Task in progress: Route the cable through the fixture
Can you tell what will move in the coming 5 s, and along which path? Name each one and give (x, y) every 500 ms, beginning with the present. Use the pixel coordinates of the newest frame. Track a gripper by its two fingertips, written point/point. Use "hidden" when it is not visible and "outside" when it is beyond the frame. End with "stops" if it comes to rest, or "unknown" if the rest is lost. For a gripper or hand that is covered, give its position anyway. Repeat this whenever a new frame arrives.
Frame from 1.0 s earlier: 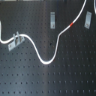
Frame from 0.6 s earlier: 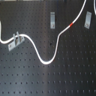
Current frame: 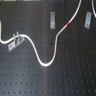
white cable: (56, 40) (56, 40) (56, 40) (55, 40) (55, 40) stops
robot gripper: outside outside outside outside (84, 2)/(84, 0) (85, 2)/(85, 0) (86, 3)/(86, 0) (86, 5)/(85, 2) (85, 7)/(85, 4) (85, 9)/(85, 7) (80, 13)/(80, 11)

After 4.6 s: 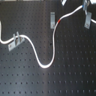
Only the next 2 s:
robot gripper: (85, 10)/(84, 7) (79, 14)/(78, 11) (73, 18)/(73, 15) (69, 20)/(69, 17) (68, 23)/(68, 20)

